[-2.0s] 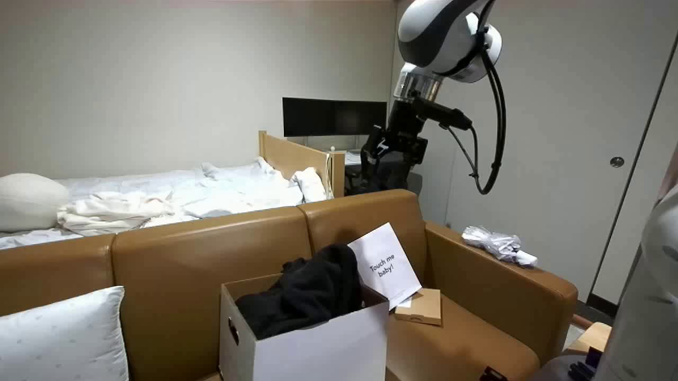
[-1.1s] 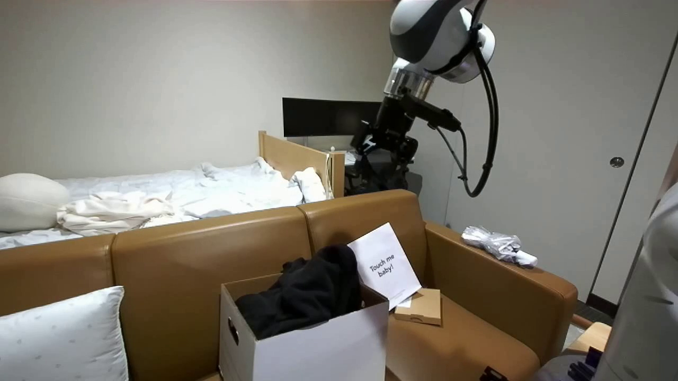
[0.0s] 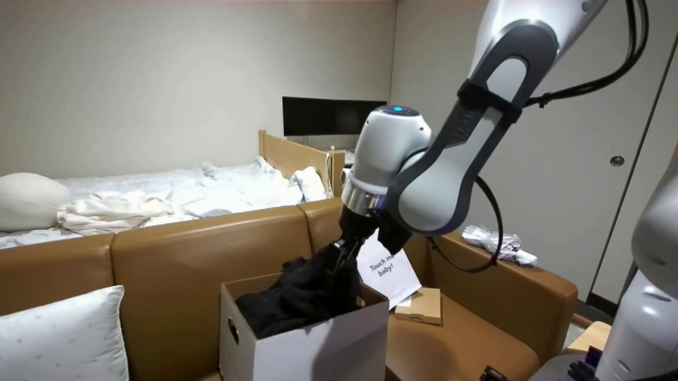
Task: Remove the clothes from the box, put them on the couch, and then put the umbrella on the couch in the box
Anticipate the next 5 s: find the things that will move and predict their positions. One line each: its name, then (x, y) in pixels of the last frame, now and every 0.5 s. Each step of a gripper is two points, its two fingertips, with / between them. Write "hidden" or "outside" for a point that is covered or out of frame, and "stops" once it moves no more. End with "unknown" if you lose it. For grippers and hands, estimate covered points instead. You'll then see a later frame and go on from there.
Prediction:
black garment: (307, 295) (307, 295) (309, 300) (311, 305) (311, 306) (310, 307) (308, 312) (305, 314) (303, 280) (310, 249) (332, 216)
gripper: (352, 258)/(330, 279) (342, 248)/(321, 269) (302, 246)/(289, 269) (329, 277)/(323, 303) (339, 297)/(324, 322) (333, 289)/(313, 306) (328, 298)/(318, 303) (327, 302)/(323, 303) (315, 219)/(312, 220) (320, 141)/(317, 141) (348, 73)/(346, 73)

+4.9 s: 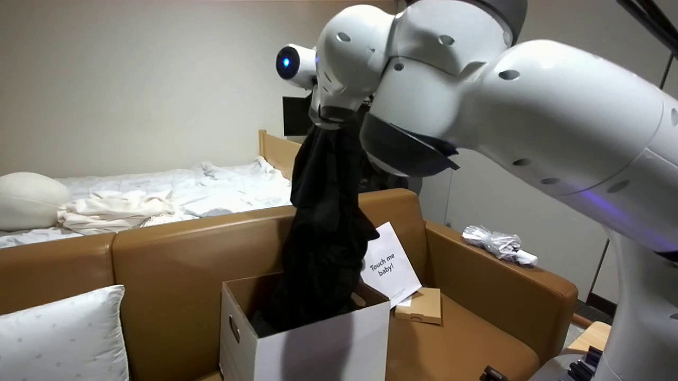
black garment: (326, 223) (365, 170) (381, 172) (391, 188) (403, 206) (426, 240) (450, 275) (466, 312) (466, 326) stops
gripper: (345, 82)/(342, 82) (383, 11)/(380, 11) outside (438, 42)/(436, 43) (410, 90)/(407, 91) (461, 116)/(458, 117) (488, 173)/(485, 175) (475, 184)/(459, 194) (421, 159)/(399, 173) (432, 196)/(409, 209) (410, 217)/(389, 229)

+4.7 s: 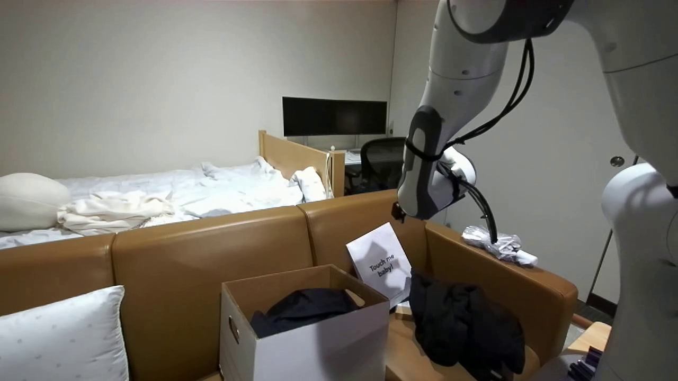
gripper: (424, 208)/(402, 221) (410, 215)/(388, 226) (372, 233)/(348, 242) (347, 244)/(321, 249) (344, 243)/(319, 256) (363, 303)/(338, 324) (343, 309)/(316, 320) (348, 298)/(322, 309) (335, 243)/(312, 255) (343, 278)/(319, 292) (333, 315)/(307, 323)

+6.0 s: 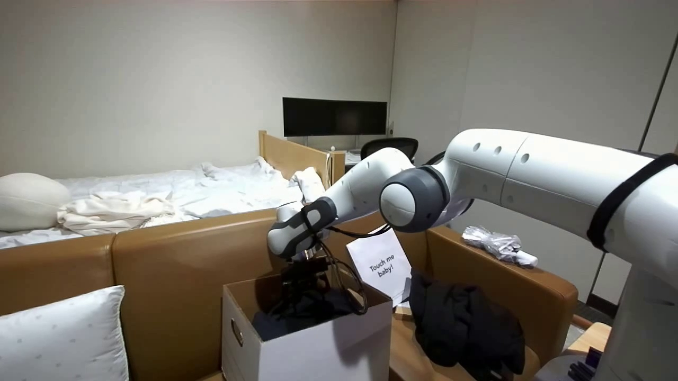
navy jacket with white stripes: (306, 321) (306, 321) (306, 321) (306, 321) (306, 321) (306, 321) (302, 315) (291, 296) (297, 265) (309, 245) (321, 225)
gripper: (325, 304)/(299, 311) (300, 304)/(272, 309) (291, 325)/(261, 332) (276, 326)/(246, 324) (280, 335)/(259, 333) (282, 332)/(276, 331) (275, 295)/(273, 295) (272, 231)/(271, 230) (292, 175)/(291, 175) (330, 153)/(329, 153) (329, 138)/(328, 138)

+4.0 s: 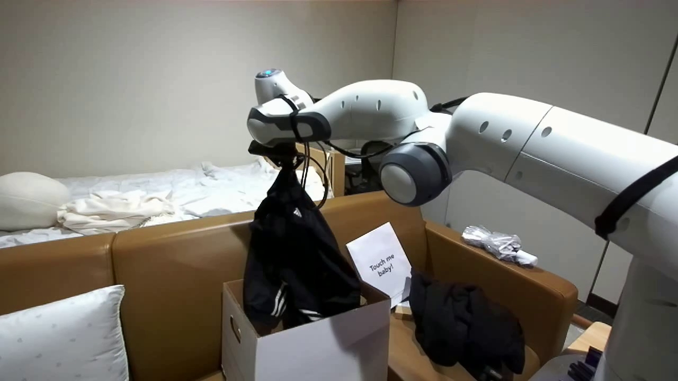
navy jacket with white stripes: (297, 265) (309, 245) (321, 225) (339, 192) (363, 165) (396, 147) (429, 138) (457, 150) (458, 162) (443, 176) (424, 195)
gripper: (292, 175)/(291, 175) (330, 153)/(329, 153) (329, 138)/(328, 138) (344, 93)/(343, 93) (372, 45)/(371, 44) (412, 1)/(412, 0) outside (487, 3)/(487, 1) (484, 15)/(484, 14) (450, 61)/(450, 60) (431, 80)/(430, 79)

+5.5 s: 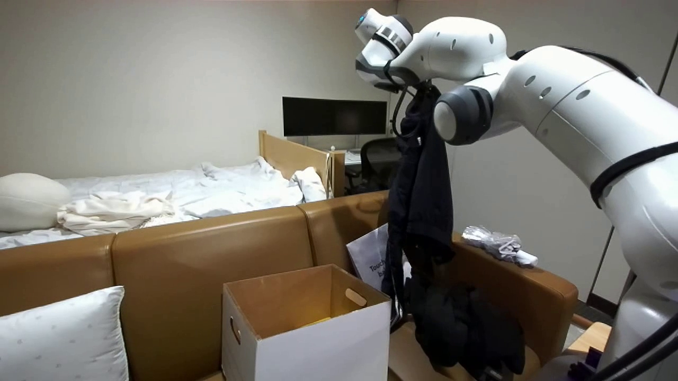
navy jacket with white stripes: (421, 199) (424, 230) (423, 241) (429, 256) (435, 265) (439, 270) (443, 280) (434, 281) (430, 281) stops
gripper: (432, 95)/(432, 95) (441, 128)/(440, 128) (438, 141)/(438, 142) (446, 169)/(446, 169) (456, 186)/(455, 187) (468, 216)/(468, 217) (473, 236)/(472, 236) (436, 245)/(436, 245) (420, 248)/(415, 249) (432, 219)/(418, 227) (445, 184)/(431, 200)

